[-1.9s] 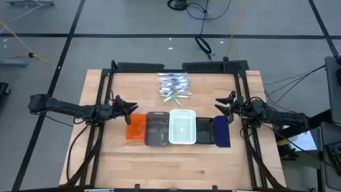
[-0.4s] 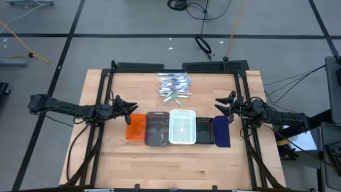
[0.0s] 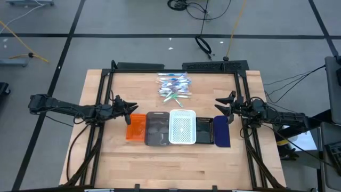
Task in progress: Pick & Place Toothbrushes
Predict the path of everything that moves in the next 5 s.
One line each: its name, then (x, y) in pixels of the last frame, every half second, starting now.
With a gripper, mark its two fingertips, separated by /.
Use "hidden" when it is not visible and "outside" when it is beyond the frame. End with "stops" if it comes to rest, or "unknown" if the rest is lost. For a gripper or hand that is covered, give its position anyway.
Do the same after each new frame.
wrapped grey-white toothbrush: (176, 92) (176, 92) (176, 92) (176, 92) (176, 92) (176, 92) (176, 92) (176, 92) (176, 91) (175, 88) (171, 86)
robot's left gripper: (138, 104)/(139, 106) (138, 102)/(139, 104) (136, 96)/(137, 99) stops
robot's right gripper: (213, 107)/(213, 102) (217, 103)/(217, 98) (216, 93)/(218, 89) (192, 87)/(194, 84) (185, 94)/(186, 90) (187, 94)/(189, 90) (185, 92)/(187, 88) (186, 94)/(187, 90) (186, 92)/(186, 92) (185, 86)/(185, 86) (182, 86)/(182, 86)

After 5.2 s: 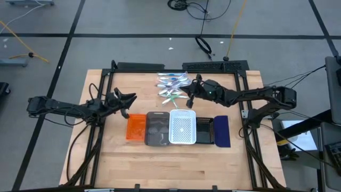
wrapped grey-white toothbrush: (169, 87) (166, 93) (166, 96) (166, 97) (165, 98) (165, 99) (158, 115) (157, 124) (158, 128) stops
robot's left gripper: (137, 95)/(138, 97) (151, 95)/(152, 98) (164, 97)/(165, 100) (166, 96)/(167, 99) (171, 97)/(172, 99) (169, 100)/(169, 101) (163, 117)/(163, 118) (163, 121)/(163, 122) (164, 123)/(164, 124) (163, 122)/(163, 124) (162, 120)/(161, 125)
robot's right gripper: (179, 88)/(179, 88) (175, 97)/(175, 97) (175, 99)/(175, 99) (175, 101)/(175, 101) stops

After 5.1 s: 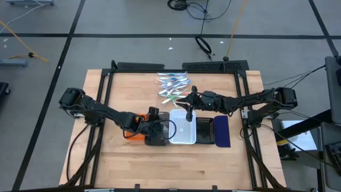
wrapped orange-white toothbrush: (177, 86) (177, 86) (177, 86) (177, 86) (177, 86) (177, 86) (177, 86) (178, 87) (179, 88) (181, 89) (183, 91)
robot's left gripper: (162, 120)/(161, 126) (161, 113)/(161, 120) (158, 96)/(160, 103) (161, 86)/(162, 92) (162, 84)/(164, 90) (164, 84)/(166, 90) (165, 87)/(165, 87) (164, 87)/(164, 87) (162, 90)/(162, 90) (161, 93)/(161, 93) (161, 93)/(161, 93)
robot's right gripper: (176, 103)/(176, 101) (176, 103)/(176, 101) (176, 103)/(177, 101) (177, 102)/(177, 100) (177, 103)/(178, 101) (177, 103)/(178, 101) (178, 103)/(178, 101) (178, 103)/(179, 101) (179, 101)/(179, 99) (176, 97)/(177, 95) (176, 95)/(178, 89)

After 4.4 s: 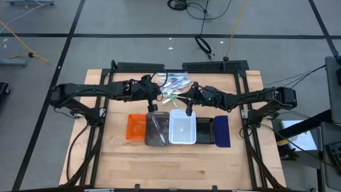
wrapped purple-white toothbrush: (173, 89) (173, 90) (174, 91) (173, 91) (172, 93) (173, 104) (170, 113) (165, 118) (159, 123) (159, 124) (159, 127)
robot's left gripper: (161, 92)/(161, 92) (161, 93)/(161, 93) (161, 95)/(161, 95) (161, 97)/(161, 97) (159, 96)/(159, 97) (153, 95)/(153, 96) (152, 97)/(152, 98) stops
robot's right gripper: (177, 97)/(177, 95) (176, 96)/(177, 92) (175, 92)/(178, 85) (175, 89)/(176, 87) (175, 90)/(176, 89) (173, 104)/(174, 103) (170, 113)/(170, 112) (159, 121)/(159, 119) (158, 121)/(158, 120) (158, 121)/(158, 119) (157, 120)/(158, 113)

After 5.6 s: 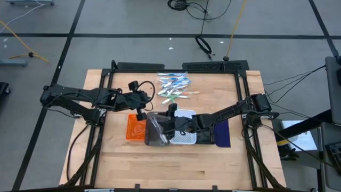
wrapped blue-white toothbrush: (172, 86) (172, 86) (172, 86) (172, 86) (172, 86) (172, 86) (172, 86) (171, 85) (169, 82) (166, 81) (168, 84)
robot's right gripper: (158, 121)/(158, 114) (160, 112)/(162, 106) (170, 98)/(172, 92) (178, 88)/(180, 83) (179, 88)/(180, 83) (179, 87)/(180, 82) (179, 87)/(180, 82) (179, 88)/(180, 85) (180, 86)/(180, 86) (176, 84)/(176, 84) (179, 89)/(179, 89)

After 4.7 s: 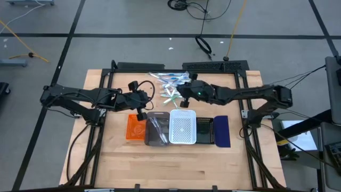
wrapped blue-white toothbrush: (164, 81) (171, 86) (171, 92) (172, 97) (170, 99) (168, 100) (166, 102) (162, 106) (159, 112) (158, 123) (158, 129)
robot's left gripper: (151, 98)/(151, 99) (154, 97)/(154, 98) (161, 98)/(162, 102) (164, 98)/(166, 106) (167, 97)/(168, 104) (169, 95)/(170, 102) (174, 104)/(175, 104) (169, 102)/(169, 102) (164, 111)/(164, 111) (163, 122)/(163, 122) (160, 121)/(160, 123)
robot's right gripper: (176, 86)/(176, 86) (181, 93)/(181, 93) (181, 99)/(181, 99) (181, 103)/(181, 103) (178, 104)/(178, 104) (176, 106)/(176, 105) (174, 108)/(175, 106) (174, 108)/(175, 104) stops

